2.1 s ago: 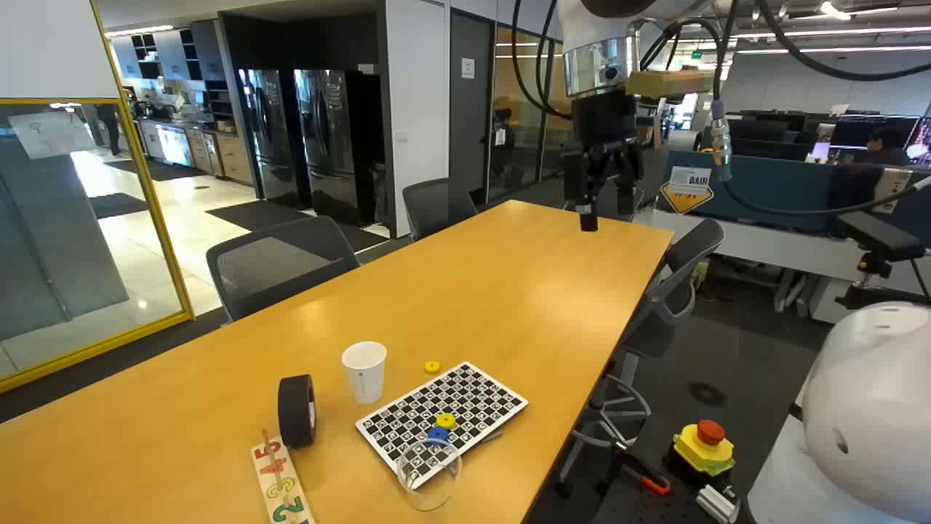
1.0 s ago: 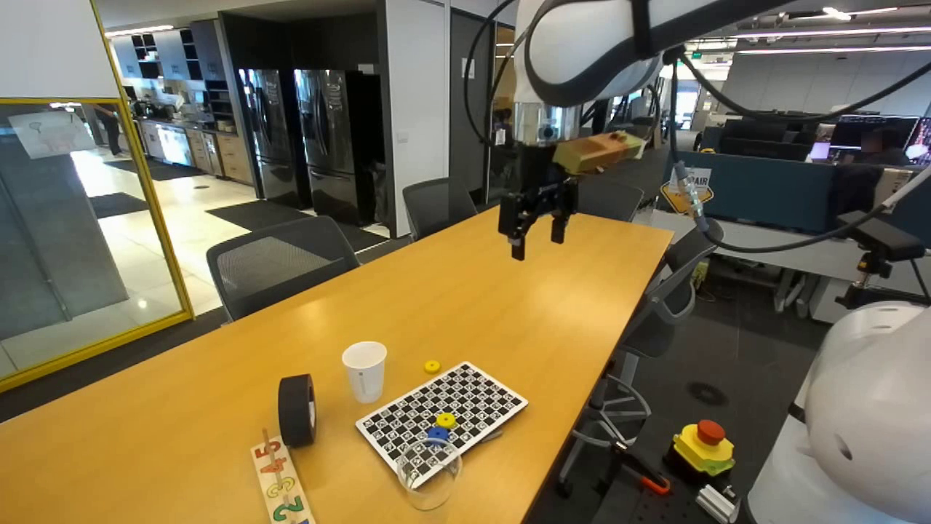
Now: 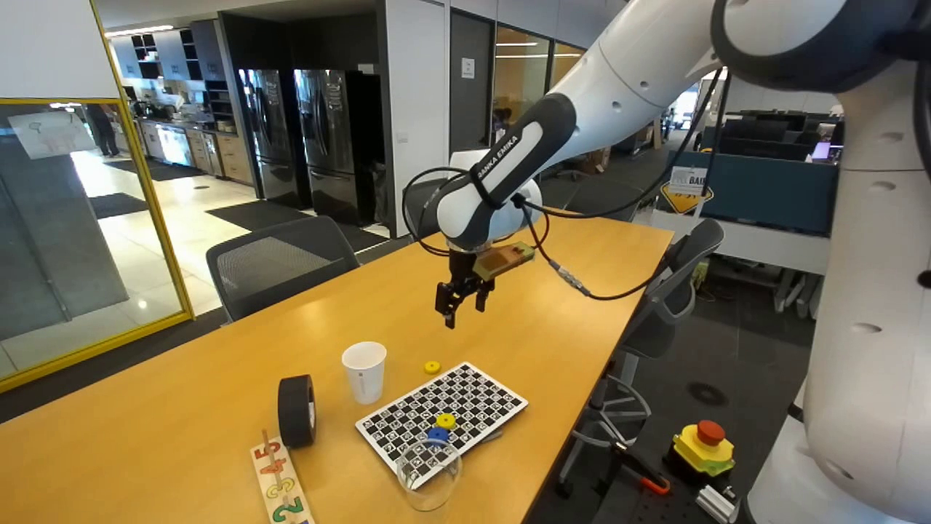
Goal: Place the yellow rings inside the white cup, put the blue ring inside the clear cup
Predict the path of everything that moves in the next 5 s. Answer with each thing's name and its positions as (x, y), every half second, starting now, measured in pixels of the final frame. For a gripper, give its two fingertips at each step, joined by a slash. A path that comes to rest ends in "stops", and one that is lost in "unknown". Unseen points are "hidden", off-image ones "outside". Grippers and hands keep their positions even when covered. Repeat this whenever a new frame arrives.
yellow ring: (432, 367) (432, 367) (432, 367) (432, 367) (432, 367) (433, 366) (434, 365) (430, 361) (403, 345) (376, 329) (372, 345)
gripper: (479, 310)/(452, 326) (463, 321)/(439, 338) (453, 337)/(429, 354) (449, 344)/(426, 361) (447, 352)/(424, 369) (444, 356)/(421, 373) (442, 361)/(427, 372) (440, 358)/(429, 366) (415, 311)/(402, 318) (380, 317)/(366, 324) (380, 343)/(366, 350)

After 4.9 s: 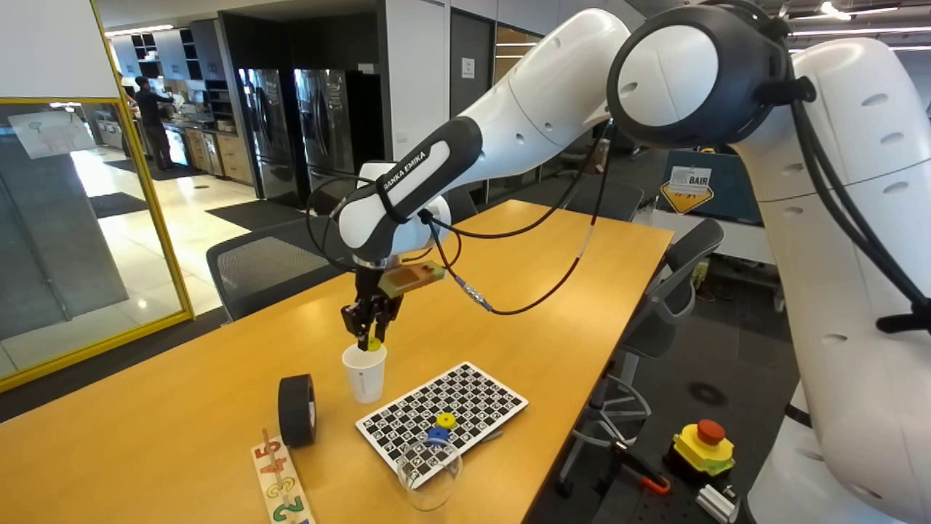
gripper: (379, 341)/(365, 348) (375, 349)/(361, 356) (380, 340)/(354, 353) (408, 332)/(374, 348) (451, 368)/(413, 383) (464, 403)/(419, 409) (463, 421)/(418, 422) (468, 426)/(423, 429) (462, 431)/(417, 435) (461, 435)/(414, 440) (453, 442)/(420, 445)

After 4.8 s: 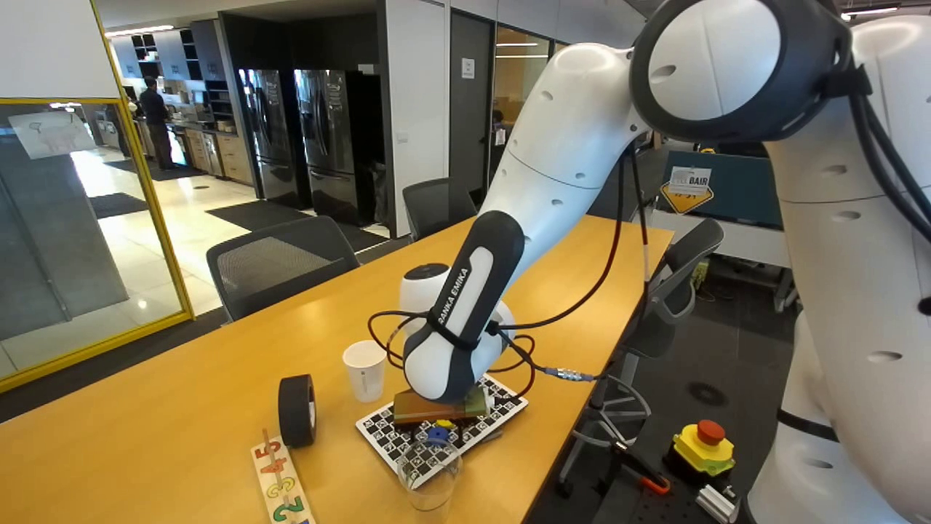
blue ring: (438, 435) (433, 433) (429, 428) (431, 419) (424, 438) (422, 464) (434, 460) (438, 458) (428, 497) (429, 507) (429, 508)
gripper: (458, 440)/(415, 444) (444, 440)/(423, 442) (442, 438)/(422, 441) (440, 422)/(419, 429) (437, 432)/(413, 442) (434, 470)/(409, 484) (448, 461)/(424, 474) (452, 456)/(429, 467) (459, 435)/(411, 458) (466, 394)/(419, 408) (469, 394)/(427, 408)

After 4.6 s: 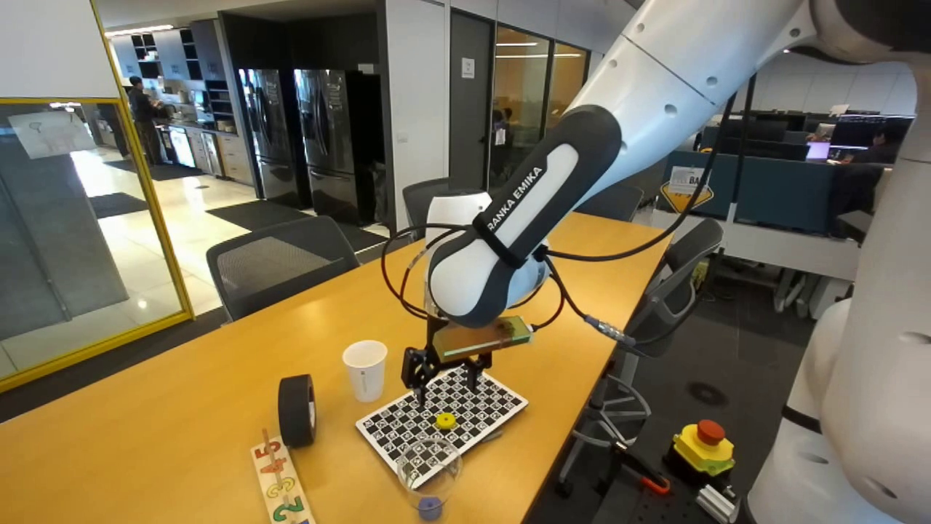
yellow ring: (445, 421) (445, 421) (445, 421) (445, 421) (445, 421) (446, 421) (439, 408) (421, 376) (395, 353) (376, 348) hidden
gripper: (469, 388)/(423, 402) (467, 398)/(425, 413) (466, 415)/(424, 430) (464, 414)/(423, 427) (465, 412)/(424, 424) (463, 415)/(429, 425) (456, 419)/(438, 424) (439, 386)/(421, 390) (404, 348)/(385, 353) (385, 345)/(367, 350) (381, 348)/(360, 355)

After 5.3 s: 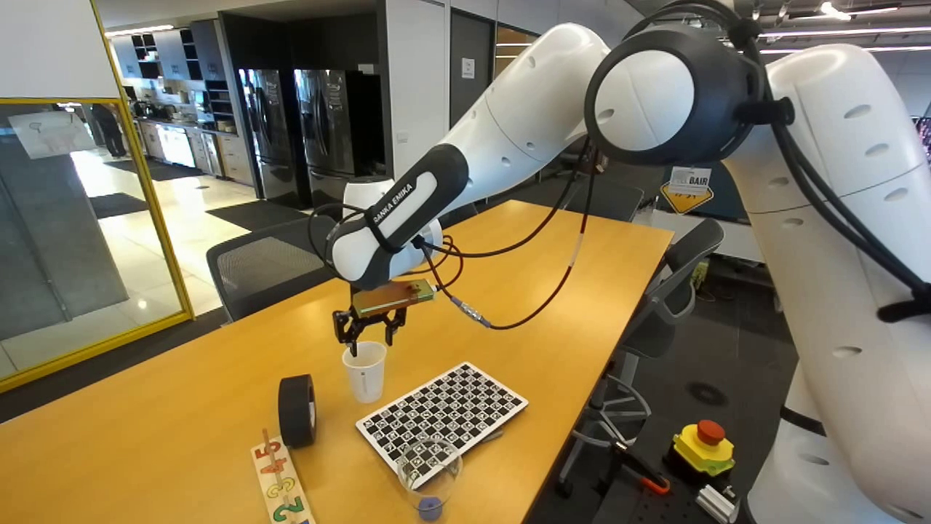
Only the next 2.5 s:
gripper: (388, 343)/(356, 353) (422, 319)/(388, 337) (480, 308)/(451, 332) (537, 287)/(509, 313) (605, 275)/(580, 301) (636, 278)/(613, 303)

